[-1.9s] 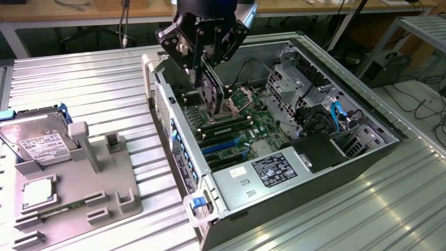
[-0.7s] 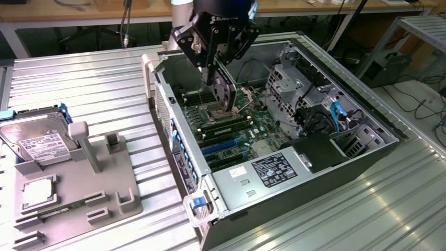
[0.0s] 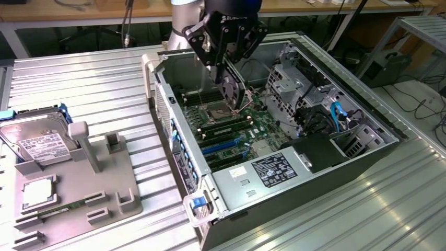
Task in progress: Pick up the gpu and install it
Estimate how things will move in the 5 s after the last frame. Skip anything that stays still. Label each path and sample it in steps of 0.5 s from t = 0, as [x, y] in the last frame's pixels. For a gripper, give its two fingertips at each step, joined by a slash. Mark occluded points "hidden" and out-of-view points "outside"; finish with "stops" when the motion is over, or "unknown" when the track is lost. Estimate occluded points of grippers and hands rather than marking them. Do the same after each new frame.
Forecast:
graphics card with fan: [225, 74] [231, 72] [237, 71] [243, 69] [245, 68] [247, 67] [249, 66] [250, 65] [252, 63] [255, 62] [259, 61]
gripper: [225, 78]/[216, 80] [233, 77]/[224, 79] [237, 76]/[229, 78] [242, 75]/[234, 77] [245, 74]/[236, 76] [246, 72]/[238, 74] [248, 71]/[239, 72] [250, 70]/[242, 71] [253, 69]/[245, 71] [256, 68]/[248, 70] [259, 68]/[251, 69]

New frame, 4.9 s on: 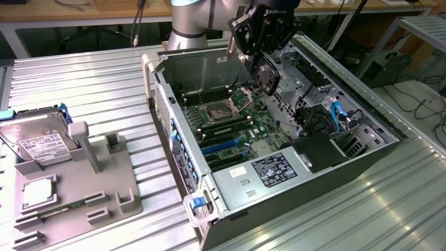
gripper: [258, 68]/[250, 69] [261, 67]/[254, 69] [265, 67]/[257, 68] [267, 66]/[260, 67] stops

